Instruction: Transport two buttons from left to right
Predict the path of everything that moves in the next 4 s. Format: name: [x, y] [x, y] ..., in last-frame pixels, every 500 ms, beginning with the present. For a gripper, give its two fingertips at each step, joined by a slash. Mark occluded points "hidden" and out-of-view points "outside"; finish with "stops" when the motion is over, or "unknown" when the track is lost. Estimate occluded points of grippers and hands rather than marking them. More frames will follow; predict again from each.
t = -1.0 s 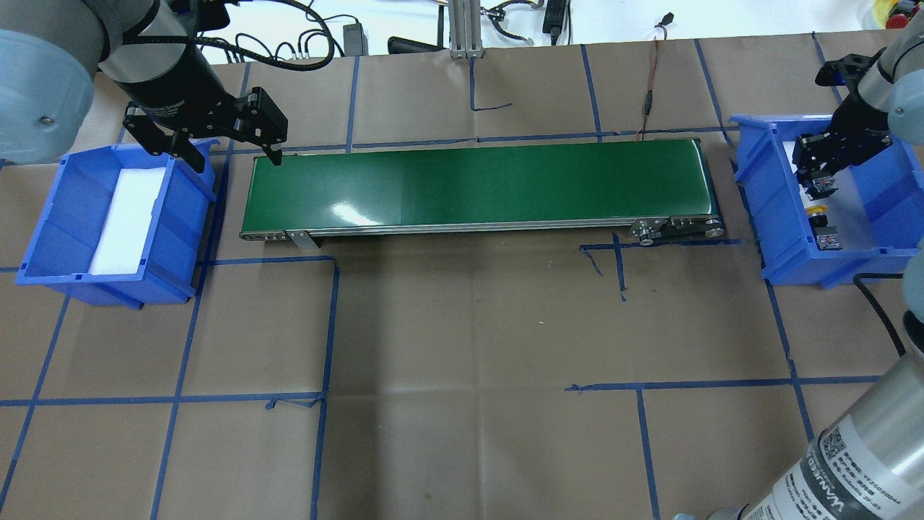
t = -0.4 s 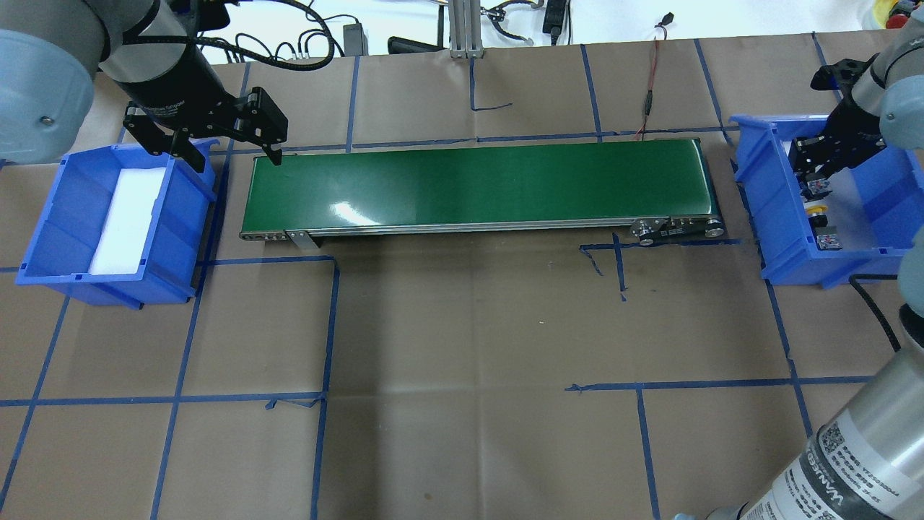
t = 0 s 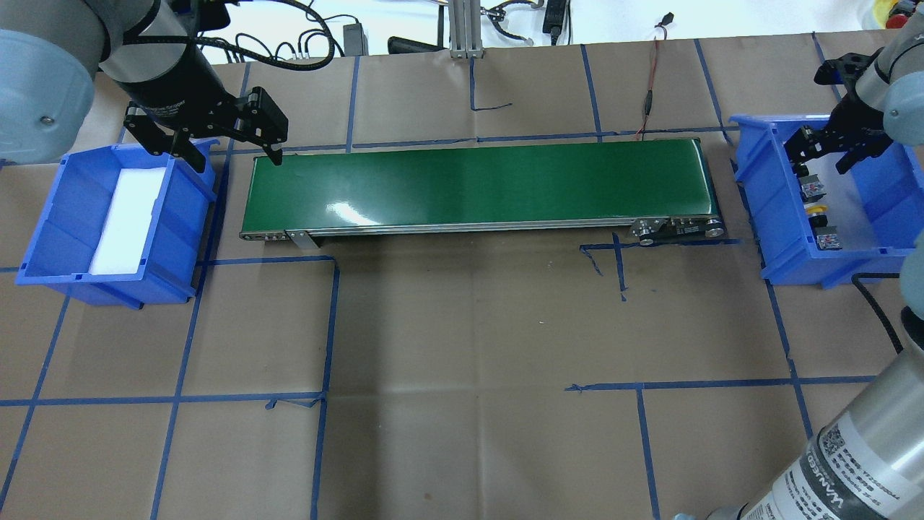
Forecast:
robot's right gripper: [790, 171]/[837, 169] [812, 148]/[869, 143] [797, 102]/[868, 104] [658, 96]/[731, 91] [639, 170]/[712, 164] [653, 181]/[730, 175] [643, 182]/[720, 174] stops

